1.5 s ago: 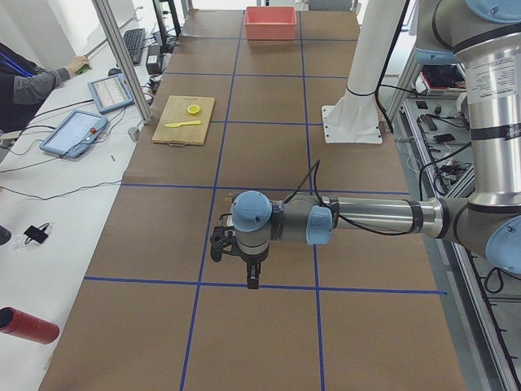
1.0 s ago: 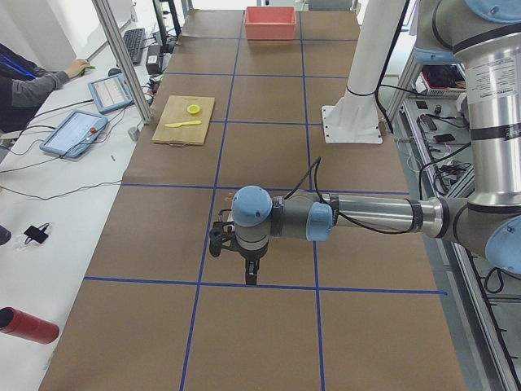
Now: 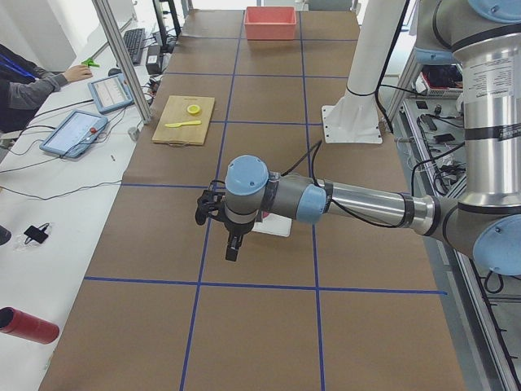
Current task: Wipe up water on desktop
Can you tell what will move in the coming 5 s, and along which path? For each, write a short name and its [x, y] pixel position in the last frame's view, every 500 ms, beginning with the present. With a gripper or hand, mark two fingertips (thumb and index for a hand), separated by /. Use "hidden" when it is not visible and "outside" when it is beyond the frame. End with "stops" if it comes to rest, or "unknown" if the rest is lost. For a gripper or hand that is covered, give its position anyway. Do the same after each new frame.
hand on the right: [86, 77]/[92, 72] [86, 78]/[92, 74] [86, 80]/[92, 76] [68, 84]/[71, 83] [50, 88]/[50, 91] [32, 92]/[30, 98] [27, 92]/[22, 97] [23, 93]/[16, 96] stops
hand on the left: outside outside outside outside outside [33, 79]/[40, 82] [27, 85]/[36, 89] [22, 92]/[32, 95] stops
robot's left gripper: [232, 256]/[239, 228] [214, 248]/[227, 222] [206, 241]/[221, 217] [216, 227]/[226, 202] [234, 216]/[239, 192] [240, 211]/[246, 189] [243, 205]/[246, 195] [243, 204]/[246, 196] [243, 206]/[246, 197] [241, 204]/[243, 198] [243, 201]/[243, 201]

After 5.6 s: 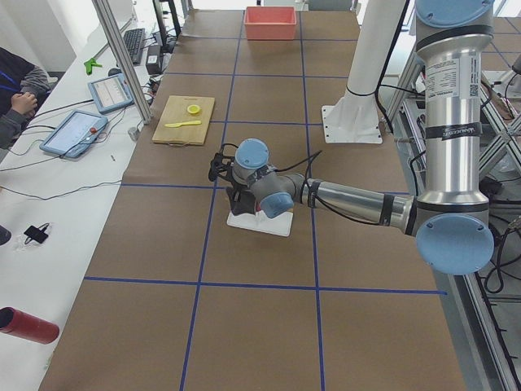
dark grey cloth: [244, 201] [225, 171] [226, 138] hidden hidden hidden hidden hidden hidden hidden hidden
robot's left gripper: [237, 192]/[237, 191] [225, 163]/[225, 162] [227, 129]/[227, 129] [244, 104]/[244, 103] [261, 83]/[262, 83] [269, 72]/[269, 72] [273, 65]/[273, 64] stops
robot's right gripper: [259, 4]/outside [255, 7]/outside [251, 23]/[242, 16] [256, 39]/[242, 34] [265, 51]/[248, 48] [271, 62]/[253, 59] [273, 71]/[255, 66] [276, 76]/[258, 71] [272, 76]/[261, 73] [266, 75]/[266, 75] [266, 74]/[266, 74]

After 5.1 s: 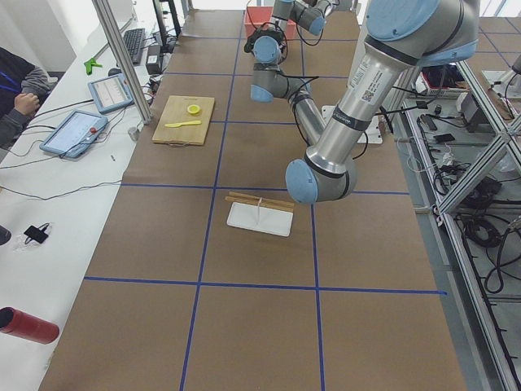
dark grey cloth: hidden hidden hidden hidden [242, 58] [242, 58] [249, 62] [260, 66] [270, 71] [274, 80] [277, 89]
robot's left gripper: [274, 64]/[276, 61] [258, 73]/[271, 55] [227, 87]/[239, 68] [198, 109]/[211, 91] [178, 149]/[192, 131] [180, 215]/[194, 192] [214, 270]/[220, 242] [238, 282]/[240, 253] stops
robot's right gripper: [266, 74]/[266, 74] [261, 69]/[260, 69] [249, 58]/[248, 57] [241, 46]/[240, 46] [240, 42]/[240, 42] [241, 42]/[241, 42] [242, 43]/[242, 43] [255, 50]/[255, 50] [275, 49]/[275, 48] [285, 54]/[285, 53] [286, 78]/[286, 77]

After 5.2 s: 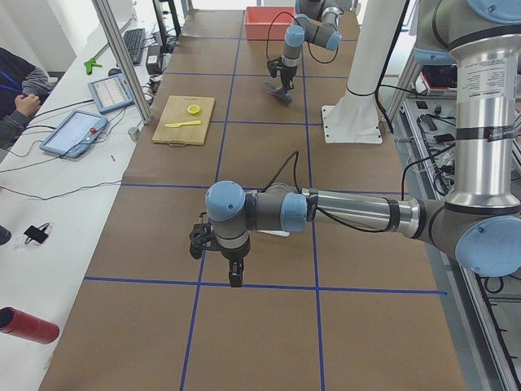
dark grey cloth: [278, 92] [282, 109] [285, 114] [286, 96] [290, 72] [291, 79] [293, 100] [296, 114] [296, 98] [296, 82] [294, 71]
hand on the right: [27, 96]/[20, 99] [26, 96]/[19, 99] [26, 95]/[19, 99] [26, 95]/[19, 99] [27, 96]/[19, 99] [27, 96]/[20, 99] [25, 101]/[23, 106] [21, 100]/[24, 106] [14, 76]/[15, 76] [8, 53]/[5, 46] [4, 35]/[0, 25]
hand on the left: [25, 95]/[37, 98] [25, 93]/[36, 97] [25, 93]/[36, 96] [25, 94]/[36, 97] [25, 95]/[37, 98] [25, 95]/[37, 97] [29, 102]/[37, 102] [33, 111]/[38, 108] outside outside outside
robot's right gripper: [285, 92]/[285, 92] [290, 118]/[290, 117] [291, 109]/[291, 109] [296, 75]/[296, 75] [298, 49]/[298, 49] [295, 69]/[295, 69] [300, 99]/[300, 99] [300, 113]/[299, 113] [296, 96]/[296, 95] [298, 67]/[298, 66] [295, 53]/[295, 52]

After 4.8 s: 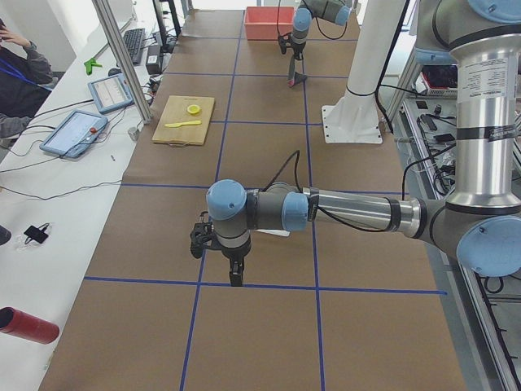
dark grey cloth: [296, 73] [293, 67] [274, 47] [253, 24] [265, 17] [280, 11] [289, 8] hidden hidden hidden hidden
hand on the right: [4, 40]/[0, 29] [4, 30]/[0, 21] [4, 25]/[0, 16] [5, 20]/[0, 11] [8, 21]/[4, 12] [12, 22]/[8, 13] [16, 23]/[12, 14] [20, 23]/[15, 14] [24, 23]/[19, 14] [25, 26]/[19, 18] [20, 35]/[14, 30]
robot's right gripper: [297, 57]/[297, 56] [292, 52]/[292, 52] [273, 42]/[273, 41] [258, 5]/[258, 5] outside outside outside outside outside outside outside

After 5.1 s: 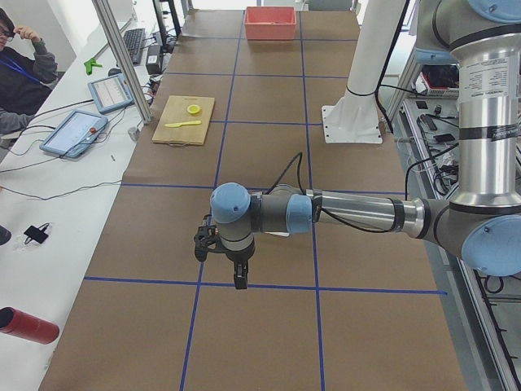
hand on the right: [20, 36]/[13, 31] [18, 33]/[12, 27] [16, 30]/[10, 24] [15, 26]/[9, 20] [15, 26]/[10, 20] [16, 26]/[11, 20] [21, 25]/[15, 18] [24, 24]/[17, 16] [20, 24]/[14, 16] [17, 24]/[11, 17] [15, 24]/[10, 17]

